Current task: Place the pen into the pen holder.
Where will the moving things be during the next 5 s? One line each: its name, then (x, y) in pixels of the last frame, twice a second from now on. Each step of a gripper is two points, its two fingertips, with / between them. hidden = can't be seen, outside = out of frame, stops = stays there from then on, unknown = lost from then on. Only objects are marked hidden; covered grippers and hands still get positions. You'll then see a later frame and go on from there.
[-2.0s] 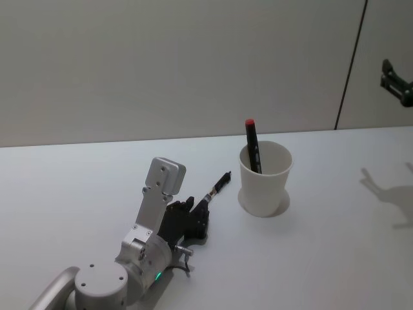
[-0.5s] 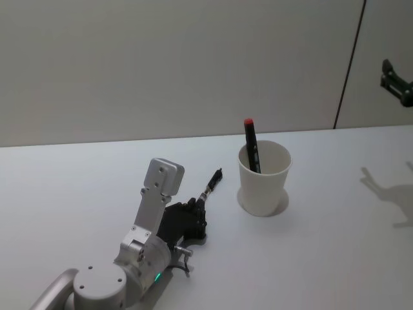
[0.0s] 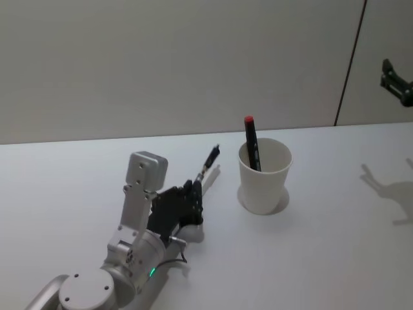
black ballpoint pen: (203, 172) (200, 132) (200, 95) (202, 75) stops
robot's left gripper: (192, 189)/(198, 190) (187, 153)/(194, 155) (189, 115)/(196, 117) (190, 91)/(198, 93) (191, 91)/(199, 93) (192, 98)/(200, 100) stops
robot's right gripper: (385, 64)/outside (385, 64)/outside (385, 64)/outside (385, 64)/outside (368, 65)/outside (323, 57)/(369, 40) (280, 46)/(322, 31) (286, 58)/(325, 48) (290, 68)/(320, 66) (285, 68)/(304, 74) (263, 83)/(283, 91)

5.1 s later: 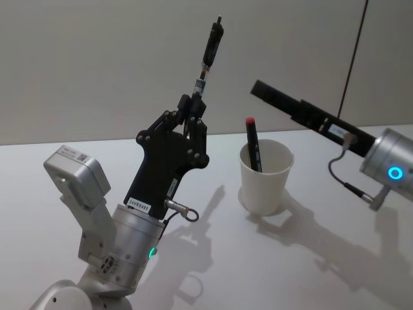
robot's right gripper: (256, 86)/(277, 94) (236, 77)/(254, 92) (242, 54)/(253, 77) (224, 43)/(235, 70) (202, 41)/(217, 66) (192, 41)/(210, 63) (189, 43)/(210, 63) (188, 44)/(209, 63) (190, 46)/(206, 60) (197, 52)/(203, 57) (199, 54)/(202, 56)

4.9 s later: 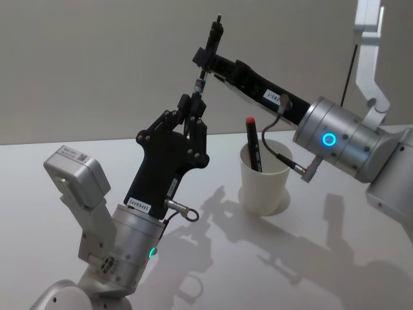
black ballpoint pen: (203, 76) (202, 76) (204, 67) (254, 26) (296, 16) (330, 32) (329, 60) (305, 82) (289, 101) (276, 120) (263, 146)
robot's left gripper: (192, 101)/(200, 103) (191, 100)/(201, 103) (180, 95)/(215, 104) (171, 93)/(224, 107) stops
robot's right gripper: (199, 54)/(203, 56) (199, 54)/(202, 56) (202, 43)/(205, 46) outside outside (338, 2)/(344, 1) (319, 50)/(325, 46) (295, 74)/(300, 70) (281, 91)/(286, 87) (269, 99)/(274, 96) (260, 105)/(267, 100)

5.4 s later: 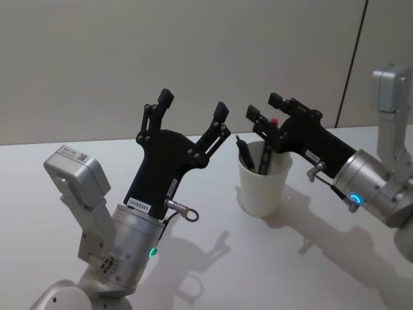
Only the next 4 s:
robot's left gripper: (171, 93)/(224, 107) (171, 93)/(224, 107) (171, 93)/(224, 107) (171, 93)/(224, 107) (176, 95)/(227, 110) (182, 103)/(228, 122) (173, 108)/(215, 129) stops
robot's right gripper: (251, 109)/(270, 97) (253, 105)/(288, 84) (326, 72)/(368, 53) (372, 54)/outside (369, 62)/outside (342, 103)/(387, 88) (321, 137)/(365, 123) (318, 144)/(361, 130) (318, 143)/(361, 130)

